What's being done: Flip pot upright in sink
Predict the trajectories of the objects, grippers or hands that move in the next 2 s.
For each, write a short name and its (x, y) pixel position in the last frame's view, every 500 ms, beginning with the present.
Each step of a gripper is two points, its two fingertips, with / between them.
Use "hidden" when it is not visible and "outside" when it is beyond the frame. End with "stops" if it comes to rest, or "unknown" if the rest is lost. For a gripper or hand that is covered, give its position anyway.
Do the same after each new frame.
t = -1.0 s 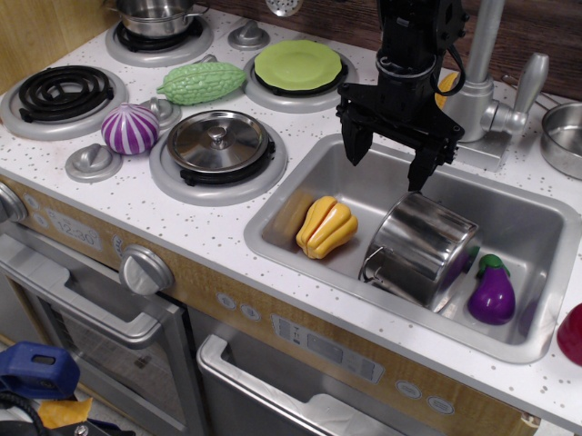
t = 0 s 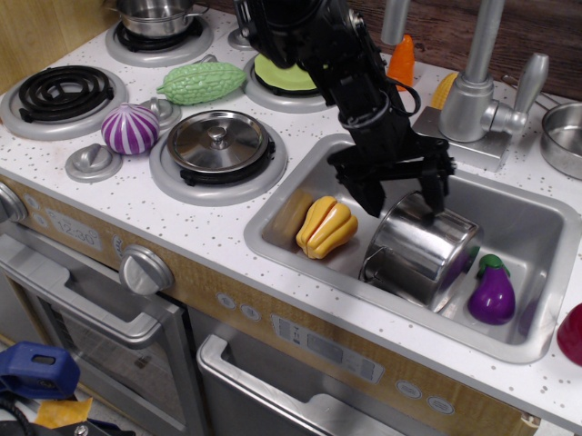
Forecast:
stainless steel pot: (419, 252) (421, 261) (420, 260) (435, 260) (432, 258)
black robot gripper: (376, 216)/(438, 213) (391, 234)/(456, 226) (411, 220)/(440, 215) (466, 239)/(483, 235) (480, 226)/(496, 225)

